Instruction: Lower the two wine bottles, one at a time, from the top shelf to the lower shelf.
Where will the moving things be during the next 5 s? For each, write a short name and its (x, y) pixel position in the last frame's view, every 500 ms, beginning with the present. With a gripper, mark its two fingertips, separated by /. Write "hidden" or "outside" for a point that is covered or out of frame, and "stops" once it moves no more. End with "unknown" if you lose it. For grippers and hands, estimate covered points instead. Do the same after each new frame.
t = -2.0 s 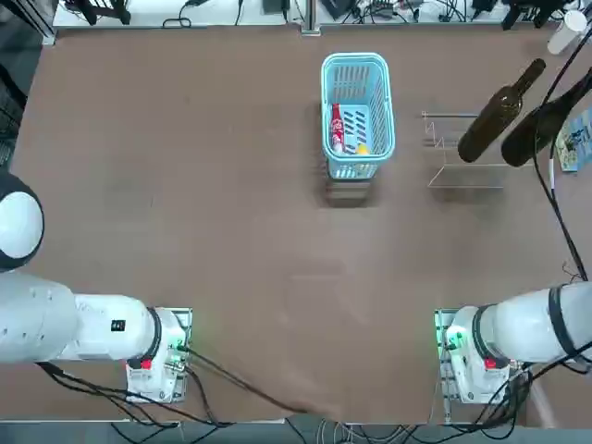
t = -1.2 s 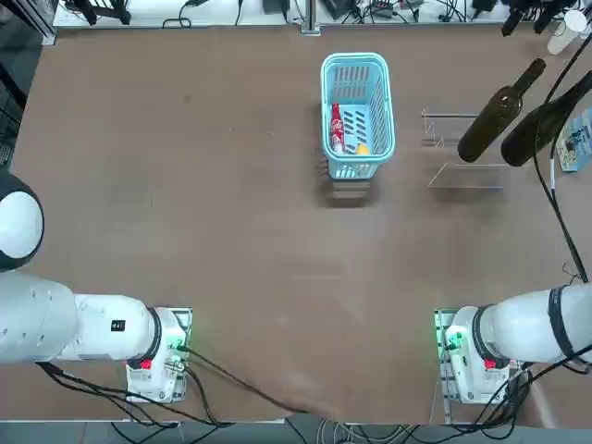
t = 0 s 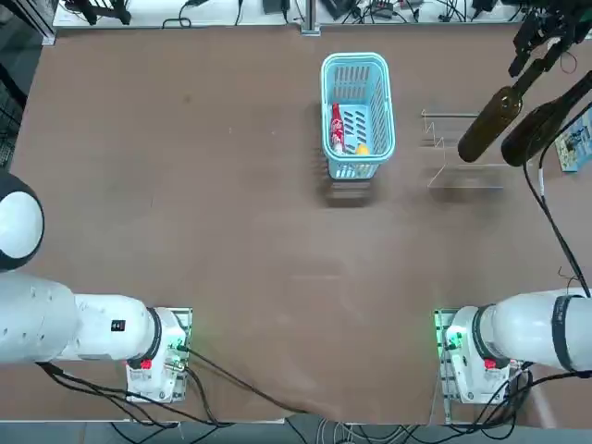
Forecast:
slim brown wine bottle: (497, 115) (497, 115) (497, 115) (497, 114) (497, 114) (497, 92) (488, 69) (479, 70) (472, 78) (464, 86) (464, 87)
right gripper: (512, 74)/(545, 69) (515, 82)/(545, 78) (516, 84)/(545, 80) (519, 83)/(543, 80) (524, 81)/(539, 80) (523, 59)/(540, 58) (512, 37)/(528, 34) (501, 37)/(517, 34) (491, 44)/(506, 42) (481, 52)/(496, 50) (483, 45)/(503, 38)

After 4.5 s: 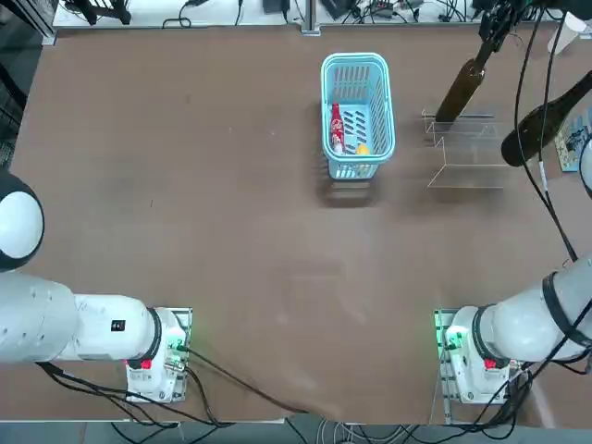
right gripper: (481, 52)/(496, 50) (483, 45)/(503, 38) (486, 38)/(511, 26) (512, 31)/(540, 21) (553, 42)/(582, 34) (573, 63)/(590, 59) (574, 82)/(590, 80) (573, 89)/(590, 88) (573, 90)/(590, 89) (573, 90)/(590, 90) (575, 83)/(590, 84)

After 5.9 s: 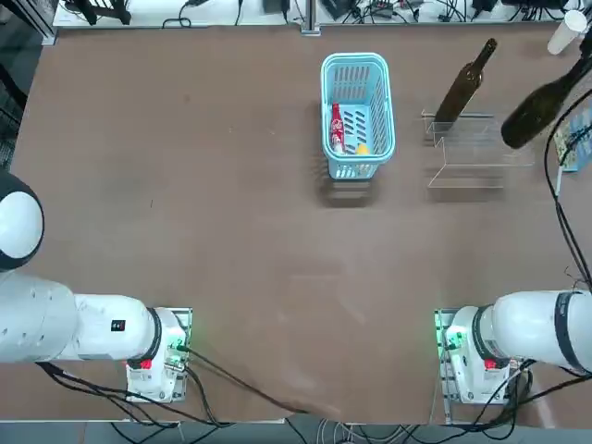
wide dark wine bottle: (543, 105) (532, 95) (521, 84) (510, 74) (506, 81) (502, 89) stops
right gripper: (577, 68)/(590, 70) (563, 59)/(578, 59) (549, 49)/(563, 49) (535, 40)/(549, 38) (530, 45)/(544, 44) (526, 51)/(540, 50) (522, 57)/(540, 51) (530, 32)/(557, 22) outside outside outside

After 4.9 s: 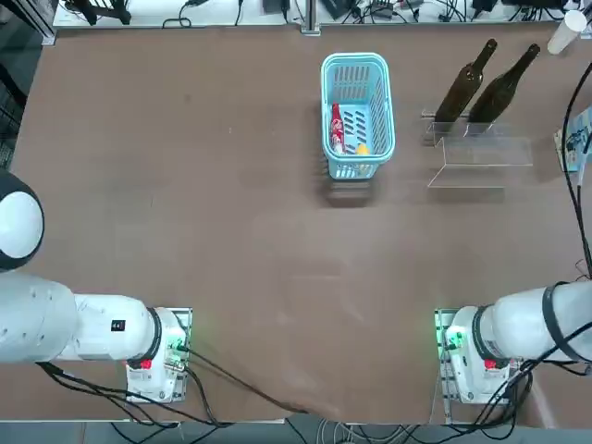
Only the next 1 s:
right gripper: outside (530, 15)/(562, 11) (515, 22)/(548, 19)

